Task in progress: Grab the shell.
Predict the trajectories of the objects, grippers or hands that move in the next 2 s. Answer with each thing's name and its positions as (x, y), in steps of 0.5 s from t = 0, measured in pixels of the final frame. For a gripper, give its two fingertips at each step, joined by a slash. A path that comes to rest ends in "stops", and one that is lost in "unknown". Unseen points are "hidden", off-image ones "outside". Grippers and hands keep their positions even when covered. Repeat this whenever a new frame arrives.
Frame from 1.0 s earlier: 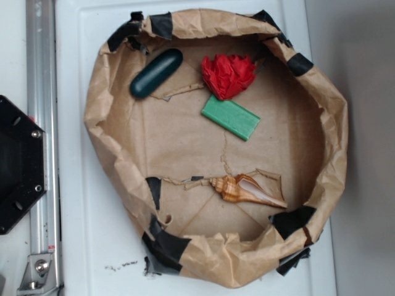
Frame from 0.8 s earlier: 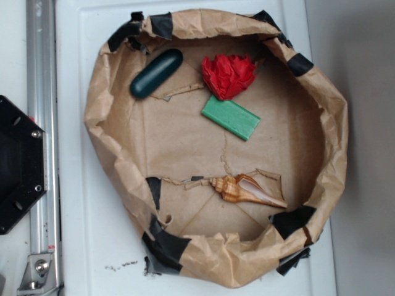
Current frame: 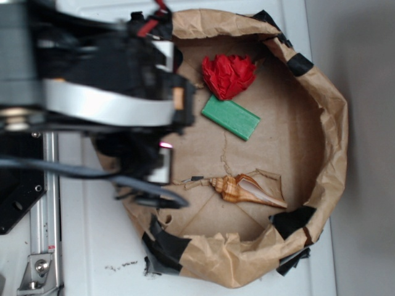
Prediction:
black robot gripper: (164, 59)/(162, 164) (220, 92)/(218, 184) (232, 151)/(222, 222) (234, 166)/(226, 210) (236, 175)/(228, 203)

